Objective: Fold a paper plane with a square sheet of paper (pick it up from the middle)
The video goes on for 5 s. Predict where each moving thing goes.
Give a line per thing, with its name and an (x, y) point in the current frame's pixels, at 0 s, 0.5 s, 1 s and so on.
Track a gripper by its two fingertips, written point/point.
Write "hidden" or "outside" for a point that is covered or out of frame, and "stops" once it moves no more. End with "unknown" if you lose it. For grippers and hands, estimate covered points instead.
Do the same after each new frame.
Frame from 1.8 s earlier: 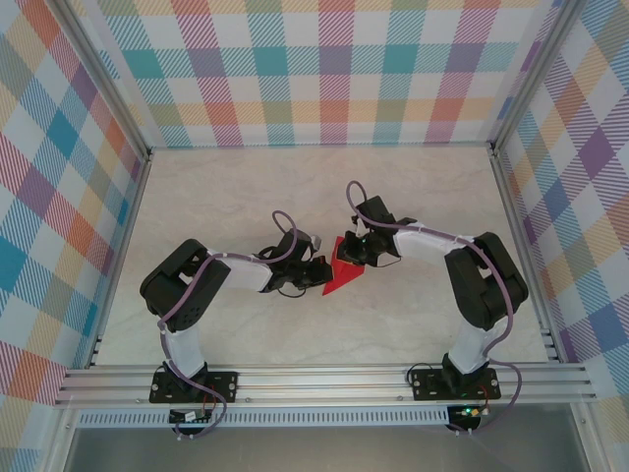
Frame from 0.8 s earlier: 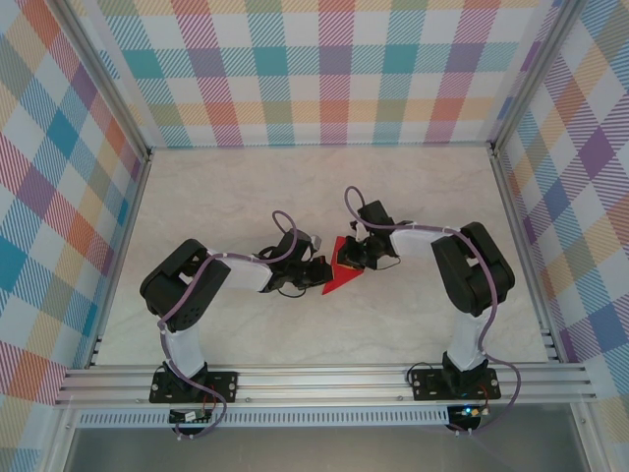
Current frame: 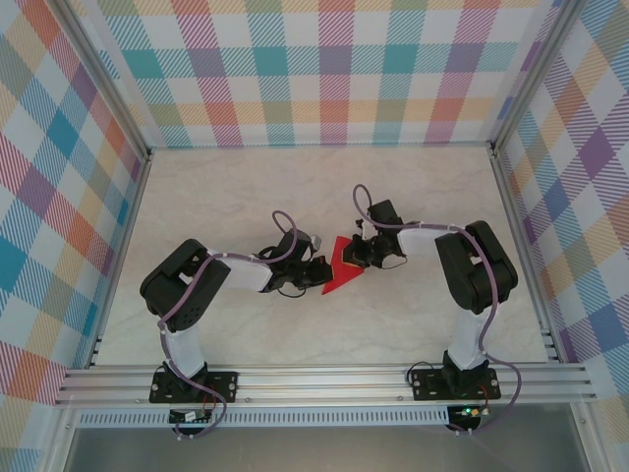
robot's right gripper: (344, 260)/(344, 261) (349, 252)/(350, 253) (350, 249)/(351, 250) (362, 234)/(363, 235) (345, 249)/(347, 249) (337, 266)/(338, 266) stops

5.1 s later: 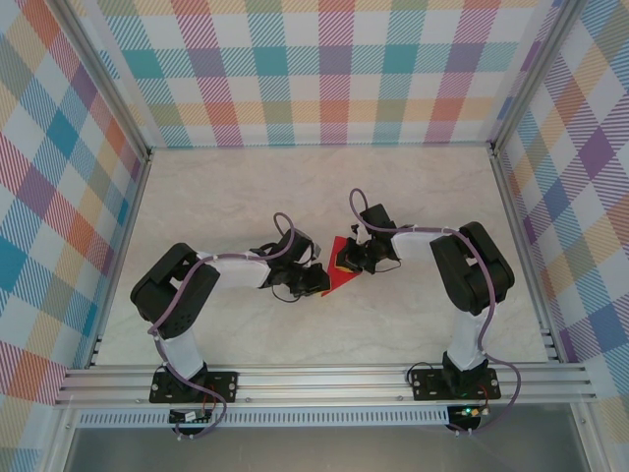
robot's right gripper: (336, 267)/(337, 267) (336, 267)/(337, 267) (336, 267)/(336, 267) (336, 267)/(336, 267) (336, 267)/(336, 267) (336, 267)/(336, 267) (332, 268)/(333, 269) (333, 274)/(334, 274) (351, 250)/(353, 251) (335, 271)/(336, 272) (332, 272)/(332, 273)

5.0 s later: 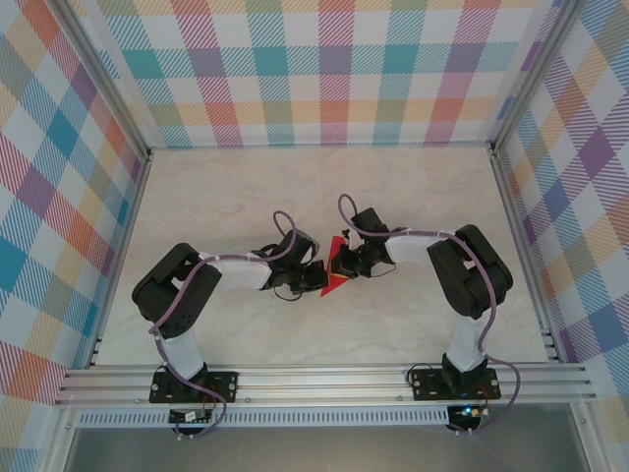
robot's right gripper: (332, 272)/(332, 273) (335, 265)/(336, 265) (346, 250)/(347, 250) (367, 230)/(367, 231) (355, 238)/(356, 239) (333, 268)/(334, 269) (331, 272)/(332, 272) stops

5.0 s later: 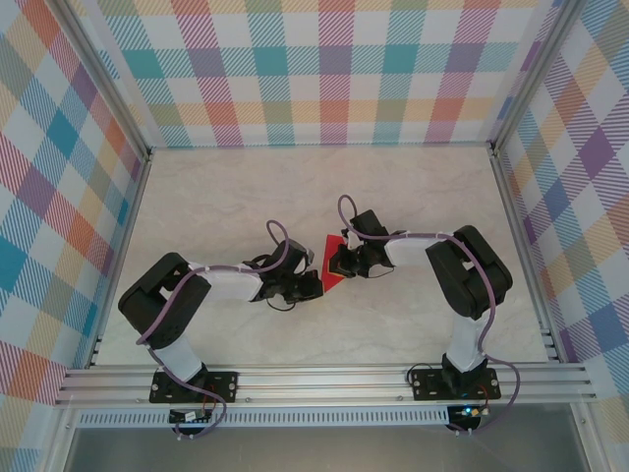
red folded paper: (337, 260) (337, 260) (337, 260) (337, 260) (337, 260) (337, 260) (337, 260) (337, 259) (334, 253) (325, 227) (318, 222)
robot's left gripper: (322, 295)/(322, 295) (320, 296)/(320, 296) (310, 298)/(316, 297) (287, 265)/(304, 261) (262, 255)/(288, 246) (255, 252)/(285, 242) (257, 251)/(287, 240) (261, 254)/(290, 243) (267, 258)/(290, 243) (290, 246)/(304, 231) (303, 238)/(312, 226)
robot's right gripper: (329, 272)/(329, 272) (329, 272)/(329, 272) (329, 271)/(329, 271) (332, 254)/(340, 256) (353, 254)/(375, 262) (349, 258)/(371, 266) (341, 249)/(361, 257) (327, 253)/(339, 257) (328, 252)/(329, 252) (318, 223)/(319, 223) (311, 216)/(312, 217)

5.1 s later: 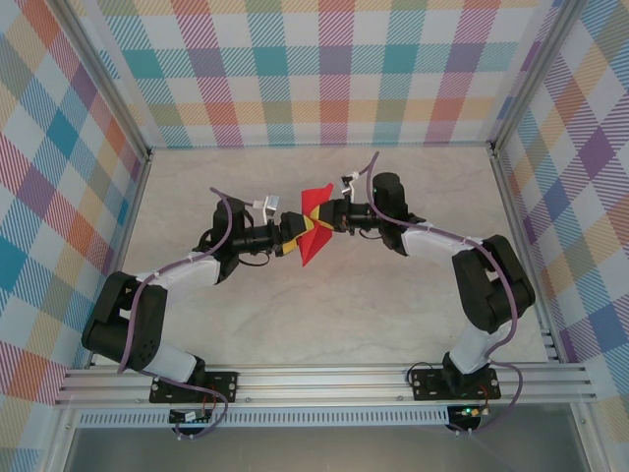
red folded paper: (316, 220) (316, 221) (318, 223) (299, 230) (266, 237) (261, 247) (277, 251) stops
robot's left gripper: (304, 240)/(314, 227) (308, 238)/(313, 230) (310, 234)/(311, 232) (297, 242)/(298, 242) (261, 242)/(263, 242) (262, 253)/(266, 254) (277, 259)/(294, 262) (250, 258)/(271, 249) (240, 264)/(253, 251) (248, 264)/(259, 252) (254, 264)/(265, 253)
robot's right gripper: (311, 216)/(311, 217) (310, 217)/(311, 218) (310, 218)/(312, 220) (333, 212)/(348, 220) (365, 235)/(388, 246) (371, 237)/(395, 249) (369, 242)/(391, 253) (306, 241)/(326, 244) (266, 257)/(274, 256) (272, 260)/(278, 260) (280, 260)/(285, 260)

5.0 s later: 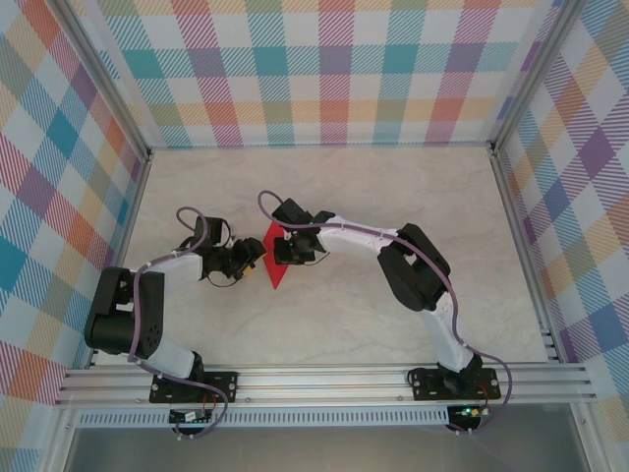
red folded paper: (280, 250) (282, 250) (278, 250) (278, 250) (279, 251) (287, 257) (306, 271) stops
robot's left gripper: (254, 265)/(265, 253) (255, 260)/(266, 249) (236, 261)/(252, 246) (220, 262)/(239, 244) (218, 261)/(239, 242) (227, 262)/(246, 244) (267, 252)/(276, 245) (298, 253)/(302, 250) (293, 257)/(295, 256) stops
robot's right gripper: (280, 260)/(285, 260) (290, 261)/(294, 261) (273, 259)/(279, 258) (258, 268)/(265, 267) (271, 268)/(278, 266) (282, 276)/(288, 274) (313, 292)/(318, 289) (317, 290)/(321, 288) (323, 282)/(330, 279) (317, 271)/(344, 254) (314, 291)/(323, 266)

